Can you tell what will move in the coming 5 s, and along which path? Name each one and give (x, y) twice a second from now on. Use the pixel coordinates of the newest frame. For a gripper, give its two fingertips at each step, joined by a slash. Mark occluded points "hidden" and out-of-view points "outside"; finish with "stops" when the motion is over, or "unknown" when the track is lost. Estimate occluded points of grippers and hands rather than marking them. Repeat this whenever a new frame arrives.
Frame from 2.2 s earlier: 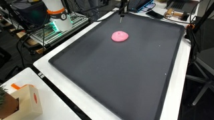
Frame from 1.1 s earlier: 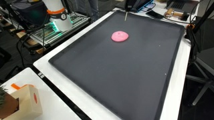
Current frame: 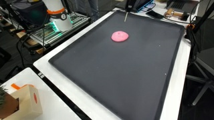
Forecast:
thin wooden stick: (126, 16) (126, 15) (126, 17) (126, 19) (126, 21) (127, 23) (127, 24) (128, 25) (129, 27) (131, 26) (131, 22)
gripper: (128, 12)/(128, 11) (128, 11)/(128, 11) (128, 14)/(128, 14) (129, 16)/(129, 17) (128, 18)/(129, 18) (129, 20)/(129, 21) (129, 21)/(129, 22) (130, 22)/(130, 23) (131, 24)/(131, 24) (134, 22)/(134, 23) (134, 19)/(134, 20)

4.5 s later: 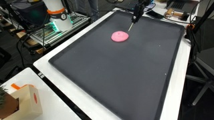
thin wooden stick: (131, 26) (131, 22) (130, 19) (129, 14) (128, 10) (127, 9) (127, 8) (127, 10) (127, 18) (126, 24) (125, 27)
gripper: (133, 23)/(134, 23) (134, 20)/(134, 20) (133, 15)/(134, 15) (132, 10)/(132, 10) (129, 5)/(130, 5) (129, 3)/(130, 2) (129, 3)/(129, 3) (129, 5)/(129, 4) (129, 14)/(129, 14) (126, 21)/(126, 20) (125, 24)/(125, 24)

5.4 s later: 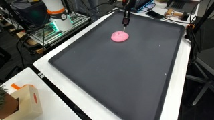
thin wooden stick: (124, 29) (124, 30) (124, 31) (124, 32) (124, 32) (124, 32) (125, 31) (125, 23) (124, 13) (123, 6) (123, 5)
gripper: (125, 26)/(125, 25) (125, 27)/(125, 26) (125, 29)/(125, 28) (124, 30)/(125, 29) (125, 31)/(125, 30) (125, 31)/(125, 30) (125, 29)/(126, 28) (126, 21)/(126, 20) (125, 10)/(126, 9) (124, 2)/(124, 1) (124, 1)/(124, 0)

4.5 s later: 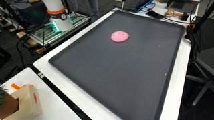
thin wooden stick: (123, 5) (123, 5) (123, 5) (123, 6) (121, 10) (120, 14) hidden hidden hidden hidden hidden
gripper: (124, 1)/(124, 1) (124, 1)/(124, 0) (124, 1)/(124, 0) (126, 0)/outside (127, 1)/outside (121, 9)/(121, 7) (115, 19)/(116, 17) (111, 27)/(112, 25) (109, 31)/(110, 29) (109, 33)/(110, 31) (109, 33)/(110, 31)

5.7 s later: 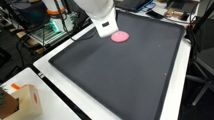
thin wooden stick: hidden (118, 24) (122, 16) (123, 14) (125, 16) (128, 17) (128, 17) (128, 18) (129, 20) (130, 22) (131, 24)
gripper: (112, 31)/(113, 29) (117, 22)/(118, 20) (121, 14)/(122, 12) (124, 11)/(125, 10) (127, 13)/(127, 12) (129, 15)/(129, 14) (129, 15)/(129, 14) (130, 13)/(130, 13) (130, 14)/(130, 14) (133, 18)/(132, 18) (133, 21)/(133, 21)

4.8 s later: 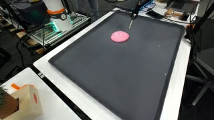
thin wooden stick: (131, 23) (130, 25) (129, 27) (130, 27) (131, 28) (132, 27) (130, 23) (128, 19) (126, 15) (126, 8) (126, 6)
gripper: (133, 20)/(133, 20) (132, 22)/(132, 22) (131, 23)/(131, 24) (131, 24)/(132, 25) (132, 25)/(132, 25) (135, 25)/(135, 25) (133, 22)/(133, 21) (131, 17)/(131, 17) (128, 11)/(128, 10) (128, 4)/(127, 3) outside

